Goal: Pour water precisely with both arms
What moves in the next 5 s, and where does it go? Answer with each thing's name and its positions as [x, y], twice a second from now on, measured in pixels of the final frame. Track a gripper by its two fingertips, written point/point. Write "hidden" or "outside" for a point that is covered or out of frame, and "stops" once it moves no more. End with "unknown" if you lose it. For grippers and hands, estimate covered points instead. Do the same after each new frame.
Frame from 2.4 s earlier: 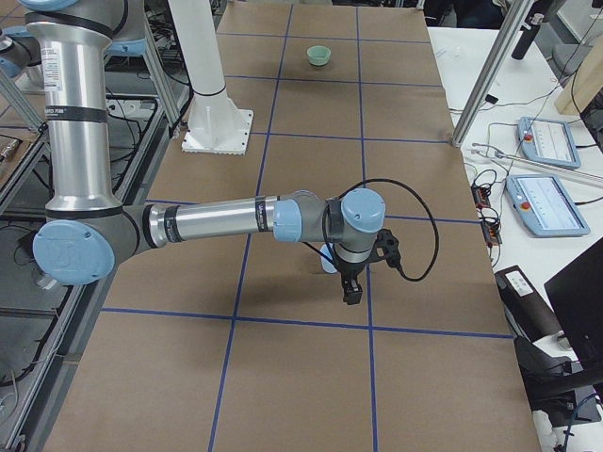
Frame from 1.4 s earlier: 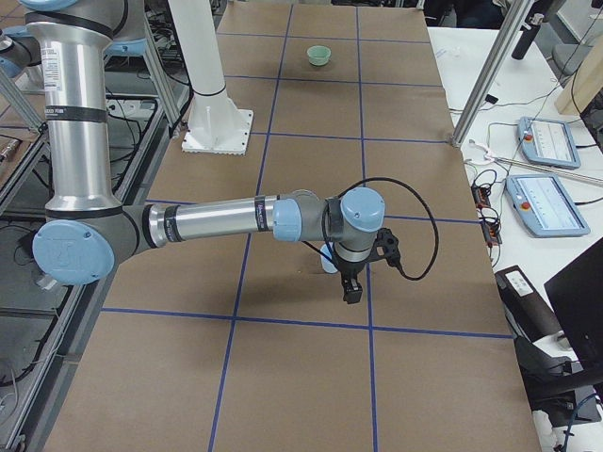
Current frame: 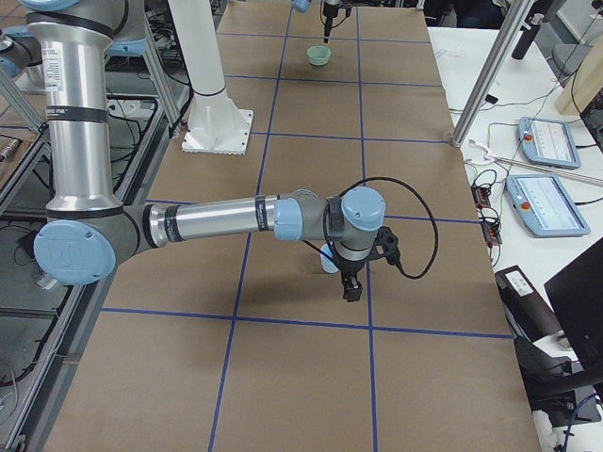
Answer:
green bowl: [318, 56] [318, 56] [319, 56] [324, 65] [329, 73] [329, 92] [323, 119] [322, 122] [320, 126] stops
robot's left gripper: [327, 37]/[326, 44] [323, 43]/[321, 50] [321, 47]/[319, 52] [321, 51]/[321, 52] [333, 56]/[333, 56] [326, 87]/[326, 88] [321, 115]/[321, 115] [319, 120]/[319, 120] stops

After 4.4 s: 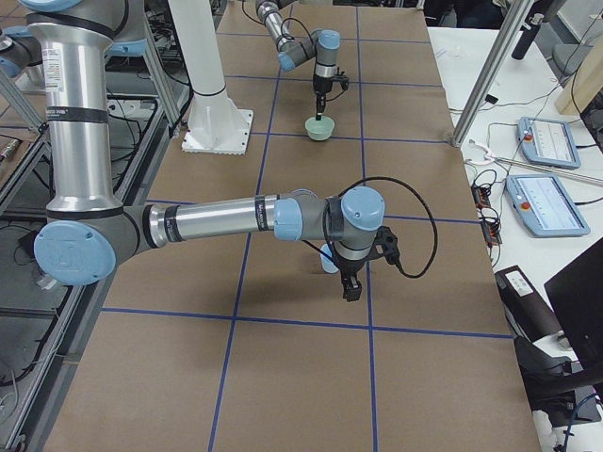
robot's left gripper: [319, 121]/[319, 121] [318, 121]/[318, 122] [316, 118]/[317, 124] [322, 104]/[324, 111] [322, 97]/[324, 104] stops
robot's right gripper: [338, 265]/[347, 296] [338, 265]/[346, 296] [338, 265]/[347, 296] [342, 265]/[354, 294] [332, 248]/[345, 274] [319, 236]/[332, 262] [315, 243]/[328, 267] [313, 252]/[327, 274] [314, 250]/[328, 272] [319, 252]/[334, 272] [323, 251]/[337, 272]

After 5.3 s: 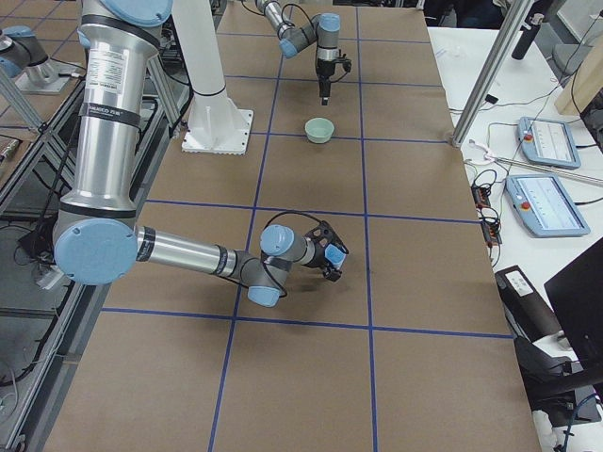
light blue cup: [332, 258] [332, 258] [332, 258] [333, 257] [335, 254] [345, 239] [355, 214] [362, 170] [344, 151] [327, 132] [322, 126]
robot's left gripper: [322, 99]/[325, 107] [322, 99]/[325, 107] [322, 99]/[325, 107] [322, 99]/[325, 107] [322, 99]/[325, 107] [322, 99]/[325, 106] [324, 97]/[327, 104] [332, 88]/[335, 95] [338, 75]/[340, 82] [340, 70]/[342, 77] [340, 70]/[342, 77]
robot's right gripper: [326, 253]/[340, 273] [328, 252]/[341, 273] [329, 248]/[341, 270] [330, 246]/[342, 268] [331, 246]/[342, 267] [337, 239]/[347, 256] [357, 206]/[366, 221] [360, 158]/[369, 169] [335, 132]/[344, 139] [323, 126]/[333, 128] [320, 126]/[331, 124]

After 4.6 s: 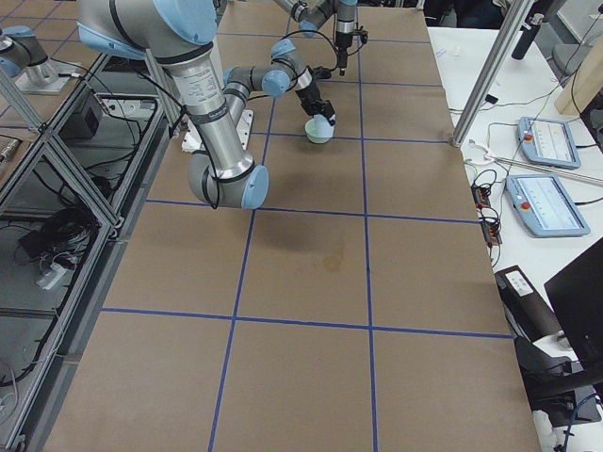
light blue cup: [322, 127] [322, 126] [321, 124] [319, 122] [318, 121] [317, 120] [317, 119] [320, 124] [327, 136] [334, 148] [341, 174]
robot's right gripper: [322, 125]/[333, 126] [320, 125]/[332, 123] [320, 129]/[332, 125] [316, 130]/[328, 124] [314, 128]/[326, 120] [314, 129]/[326, 120] [313, 128]/[325, 119] [314, 126]/[326, 117] [316, 126]/[327, 122] [330, 132]/[338, 137] [344, 174]/[347, 186]

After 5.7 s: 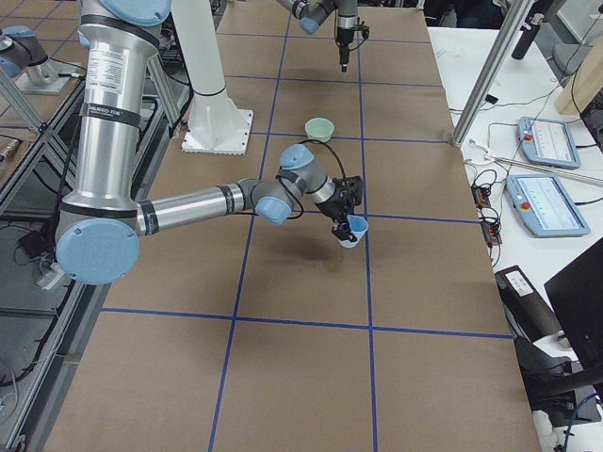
light blue cup: [352, 232] [346, 257] [342, 258] [337, 257] [333, 258] stops
robot's left gripper: [342, 66]/[344, 73] [342, 66]/[344, 73] [341, 65]/[343, 72] [341, 65]/[343, 72] [341, 65]/[343, 71] [341, 64]/[343, 71] [341, 65]/[343, 71] [337, 75]/[340, 82] [319, 100]/[322, 108] [313, 115]/[315, 125] [313, 120]/[314, 127]
robot's right gripper: [356, 225]/[355, 242] [349, 249]/[348, 268] [342, 249]/[343, 267] [339, 247]/[340, 265] [338, 245]/[339, 269] [336, 244]/[337, 269] [331, 239]/[333, 265] [334, 239]/[336, 266] [352, 243]/[359, 270] [354, 243]/[364, 269] [354, 241]/[365, 267]

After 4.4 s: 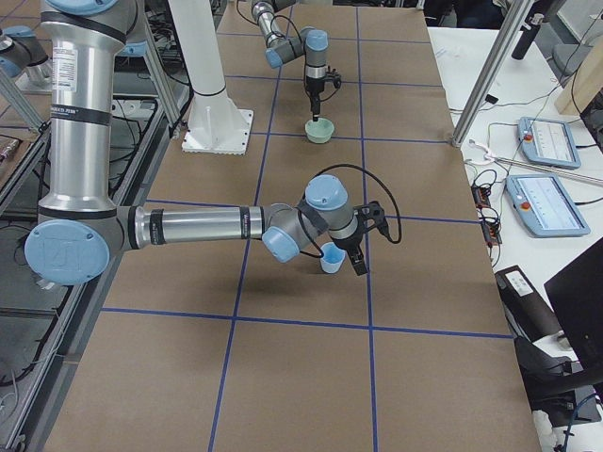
green bowl: [319, 130] [319, 129] [318, 128] [318, 119] [321, 87] [325, 65] [328, 53] stops
robot's left gripper: [314, 113]/[316, 123] [313, 118]/[315, 127] [314, 123]/[314, 125] [318, 115]/[318, 116] [321, 81]/[321, 81] [327, 57]/[327, 57] [330, 48]/[330, 48] [330, 47]/[330, 47] [333, 41]/[332, 43] [341, 17]/[339, 21] [341, 6]/[340, 11]
robot's right gripper: [354, 244]/[364, 270] [354, 241]/[364, 268] [355, 241]/[365, 267] [355, 239]/[365, 266] [356, 237]/[366, 264] [356, 234]/[367, 261] [356, 231]/[367, 258] [356, 231]/[367, 258] [356, 231]/[366, 258] [361, 235]/[369, 263] [362, 246]/[367, 275]

